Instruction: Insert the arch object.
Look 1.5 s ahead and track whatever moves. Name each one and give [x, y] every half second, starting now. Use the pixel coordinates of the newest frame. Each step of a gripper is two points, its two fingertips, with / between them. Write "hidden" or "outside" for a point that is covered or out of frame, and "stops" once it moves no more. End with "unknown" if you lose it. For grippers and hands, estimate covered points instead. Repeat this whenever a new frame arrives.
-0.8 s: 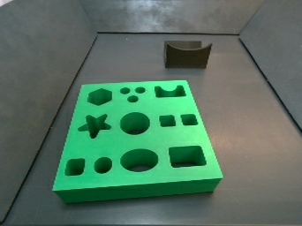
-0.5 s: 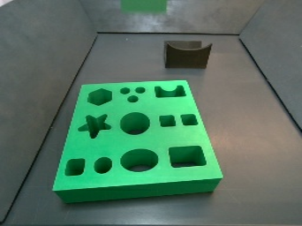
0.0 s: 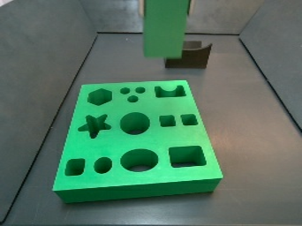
green arch block: [165, 25] [169, 42] [174, 59] [178, 75]
robot gripper: [141, 16]/[190, 15] [148, 37]/[192, 36] [155, 58]/[194, 57] [162, 79]/[196, 79]

